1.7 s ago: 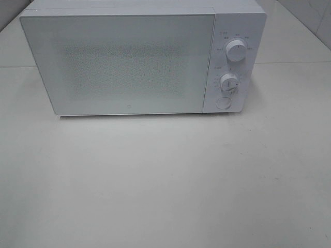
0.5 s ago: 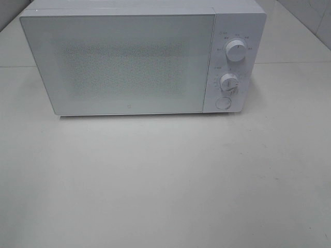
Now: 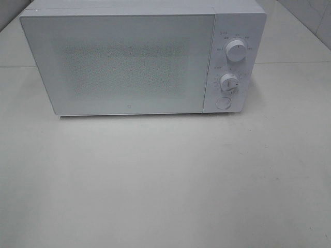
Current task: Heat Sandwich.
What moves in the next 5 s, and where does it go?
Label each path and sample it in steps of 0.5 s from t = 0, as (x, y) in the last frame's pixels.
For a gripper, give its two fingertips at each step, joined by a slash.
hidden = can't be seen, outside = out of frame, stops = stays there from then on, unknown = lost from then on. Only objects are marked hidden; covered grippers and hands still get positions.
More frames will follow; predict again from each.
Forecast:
black robot gripper: outside outside outside (302, 80)/(310, 72) (291, 108)/(290, 88) (252, 132)/(257, 111) (227, 140)/(236, 118) (224, 135)/(232, 116) (238, 134)/(236, 110) (249, 140)/(242, 109) (244, 136)/(244, 120)

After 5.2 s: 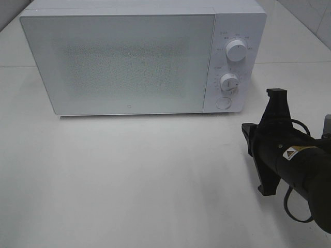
white microwave door: (123, 65) (123, 65) (123, 65) (123, 65) (123, 65) (123, 65) (122, 67) (109, 89) (85, 115) (72, 124) (72, 124)
black robot gripper: (244, 130)/(244, 126) (244, 129)/(244, 125) (235, 119)/(235, 115) (226, 109)/(226, 105) (223, 107)/(223, 104) (223, 105)/(223, 102) (222, 104)/(222, 101) (221, 104)/(221, 101) (221, 104)/(221, 101) (220, 104)/(220, 101) (218, 106)/(218, 103)

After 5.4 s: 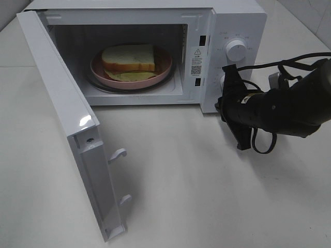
black robot gripper: (216, 107)/(216, 104) (220, 129)/(221, 126) (225, 143)/(227, 141) (234, 160)/(236, 157) (250, 149)/(257, 144) (265, 150)/(266, 123) (272, 159)/(264, 110) (259, 149)/(252, 101) (221, 127)/(218, 86) (184, 113)/(184, 78) (159, 107)/(160, 75)

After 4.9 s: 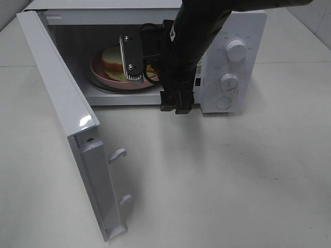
pink plate: (131, 68) (131, 68) (131, 68) (132, 68) (134, 71) (133, 72) (129, 77) (129, 79) (136, 80) (149, 84) (168, 90)
sandwich: (129, 62) (129, 62) (129, 62) (130, 63) (132, 66) (131, 66) (127, 72) (127, 74) (132, 74) (145, 78) (165, 83)
black robot gripper: (162, 109)/(163, 75) (145, 104)/(147, 73) (133, 100)/(135, 72) (132, 99)/(134, 77) (137, 91)/(137, 86) (137, 92)/(137, 87) (141, 96)/(140, 91) (149, 98)/(147, 93) (165, 99)/(163, 93) (187, 103)/(185, 97) (215, 109)/(212, 103)

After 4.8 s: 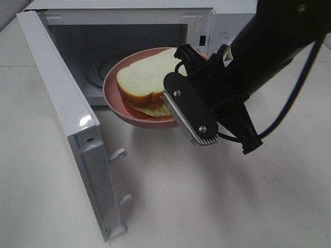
pink plate: (159, 88) (182, 94) (215, 109) (254, 116) (297, 111) (329, 97) (330, 106) (330, 116) (330, 120) (330, 127) (330, 138)
sandwich: (155, 82) (179, 86) (215, 101) (256, 107) (297, 104) (329, 90) (330, 98) (330, 109) (330, 114) (330, 120) (330, 133)
black robot gripper: (202, 106)/(199, 100) (234, 113)/(231, 106) (269, 134)/(266, 127) (303, 147)/(300, 138) outside outside outside (319, 141)/(320, 133) (316, 138)/(319, 131) (312, 139)/(317, 132) (306, 149)/(312, 143)

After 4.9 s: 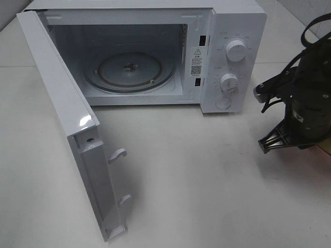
pink plate: (330, 137) (330, 145) (330, 148) stops
sandwich: (330, 131) (330, 139) (330, 143) stops
black robot gripper: (307, 147)/(313, 141) (300, 156)/(307, 149) (297, 159)/(304, 153) (294, 161)/(306, 152) (285, 159)/(312, 143) (283, 137)/(311, 121) outside outside outside outside outside

